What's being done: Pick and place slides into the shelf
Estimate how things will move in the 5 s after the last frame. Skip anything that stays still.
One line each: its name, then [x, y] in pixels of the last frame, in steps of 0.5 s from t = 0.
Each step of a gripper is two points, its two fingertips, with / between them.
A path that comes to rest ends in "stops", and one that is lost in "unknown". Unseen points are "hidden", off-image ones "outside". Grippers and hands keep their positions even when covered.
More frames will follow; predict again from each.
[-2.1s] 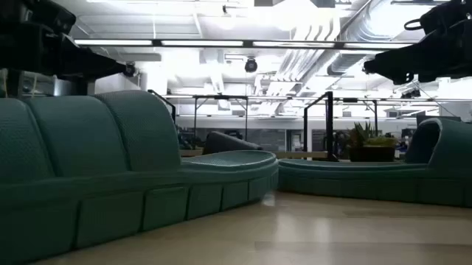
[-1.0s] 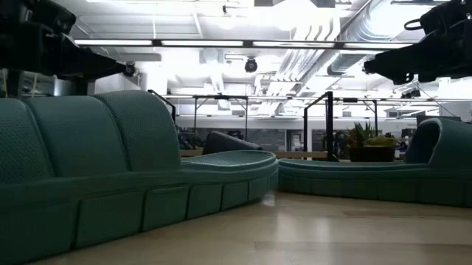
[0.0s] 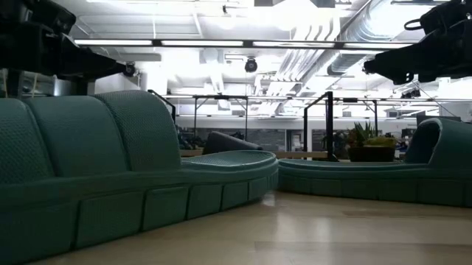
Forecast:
robot's right gripper: [373, 61]/[363, 67] [373, 61]/[363, 67] [373, 61]/[363, 67] [373, 61]/[364, 67] [373, 61]/[363, 67] [373, 61]/[363, 67] [373, 61]/[364, 67] [373, 61]/[363, 67] [373, 61]/[363, 67] [373, 60]/[364, 65] [374, 22]/[368, 27]

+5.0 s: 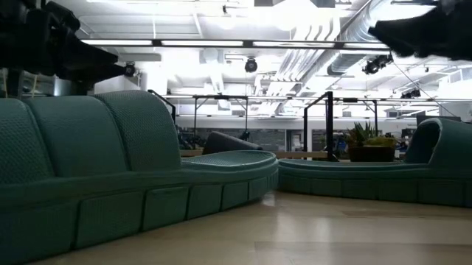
robot's left gripper: [126, 71]/[121, 63] [127, 51]/[125, 38] [126, 51]/[125, 35] [126, 40]/[124, 23] [130, 48]/[130, 31] [130, 48]/[130, 31] [130, 47]/[130, 31] [130, 47]/[130, 31] [130, 48]/[130, 33] [130, 49]/[130, 33] [130, 53]/[130, 38]
robot's right gripper: [374, 22]/[368, 27] [378, 5]/[375, 15] outside/[379, 5] outside/[353, 0] outside/[315, 5] [298, 53]/[299, 44] [288, 76]/[289, 64] [291, 56]/[289, 55] [322, 37]/[305, 53] [387, 62]/[362, 85] [435, 60]/[398, 68]

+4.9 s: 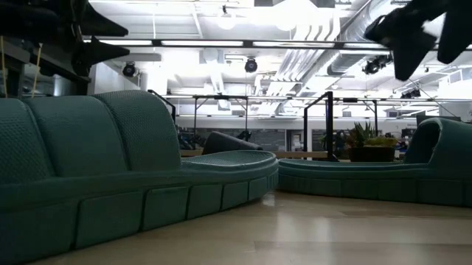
teal slide sandal: [409, 168] [409, 168] [409, 168] [409, 168] [406, 168] [398, 168] [399, 161] [401, 123] [393, 55] [348, 15] [303, 10]
robot's left gripper: [130, 52]/[130, 37] [129, 53]/[130, 38] [129, 56]/[129, 41] [129, 56]/[129, 42] [129, 57]/[129, 43] [129, 57]/[129, 43] [129, 57]/[129, 43] [129, 58]/[129, 43] [130, 46]/[125, 34] [137, 26]/[123, 16] [165, 24]/[152, 22]
robot's right gripper: [440, 63]/[400, 78] [461, 75]/[426, 70] outside outside outside outside/[456, 142] [463, 151]/[456, 144] [463, 125]/[463, 125] [421, 52]/[421, 52] [371, 29]/[371, 29] [332, 29]/[332, 29]

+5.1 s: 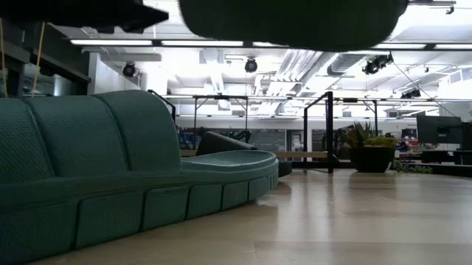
teal slide sandal: [294, 9] [266, 10] [239, 11] [221, 13] [218, 18] [222, 24] [218, 40] [223, 54] [237, 64] [251, 76] [265, 91]
robot's left gripper: [167, 15]/[154, 13] [171, 4]/[155, 1] outside outside [167, 2]/[160, 1] [170, 14]/[166, 14] [172, 36]/[170, 37] [186, 43]/[186, 45] [217, 56]/[218, 60] [238, 63]/[240, 68] [252, 77]/[253, 82]
robot's right gripper: [321, 23]/[321, 23] [291, 22]/[291, 22] [266, 22]/[266, 22] [253, 33]/[253, 33] [249, 45]/[252, 49] [263, 47]/[270, 51] [303, 52]/[311, 54] [303, 49]/[311, 50] [319, 42]/[326, 45] [332, 17]/[338, 22] [332, 16]/[339, 21]

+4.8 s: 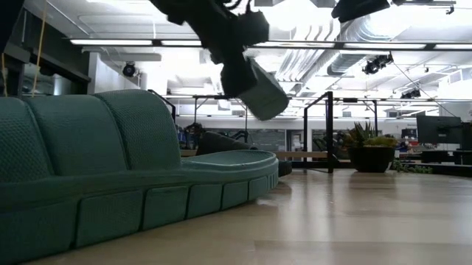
teal slide sandal: [257, 88] [277, 96] [273, 110] [278, 119] [287, 124] [287, 129] [284, 133] [282, 137] stops
black slide sandal: [237, 155] [237, 155] [237, 155] [237, 155] [237, 155] [237, 155] [237, 155] [235, 155] [228, 155] [221, 155] [220, 155]
robot's left gripper: [245, 72]/[246, 77] [266, 82]/[267, 87] [262, 97]/[263, 102] [267, 104]/[269, 109] [273, 104]/[275, 109] [269, 101]/[273, 110] [268, 106]/[274, 122] [259, 122]/[266, 145] [257, 96]/[264, 119] [227, 45]/[239, 58] [209, 26]/[218, 31]
robot's right gripper: [332, 16]/[339, 21] [332, 17]/[339, 21] [332, 17]/[339, 21] [332, 17]/[339, 21] [332, 17]/[339, 21] [333, 17]/[339, 22] [333, 18]/[339, 23] [333, 18]/[339, 24] [340, 28]/[346, 33] [335, 53]/[339, 53] [320, 85]/[322, 78]

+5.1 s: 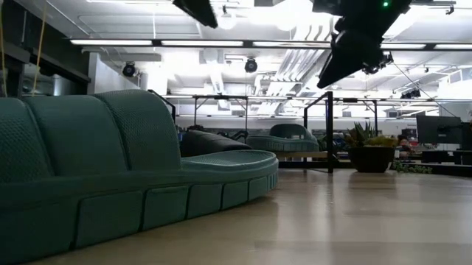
teal slide sandal: [283, 139] [283, 139] [283, 139] [283, 139] [286, 139] [293, 138] [300, 137] [302, 137] [298, 136] [294, 137] [287, 138]
robot's left gripper: [205, 24]/[213, 29] [172, 23]/[176, 14] [156, 30]/[158, 18] stops
robot's right gripper: [315, 88]/[317, 80] [287, 112]/[290, 100] [275, 137]/[277, 125] [264, 143]/[267, 132] [262, 143]/[264, 135] [266, 142]/[267, 141] [285, 145]/[285, 145] [295, 127]/[295, 127] [281, 129]/[281, 129] [277, 133]/[277, 133] [274, 134]/[274, 134]

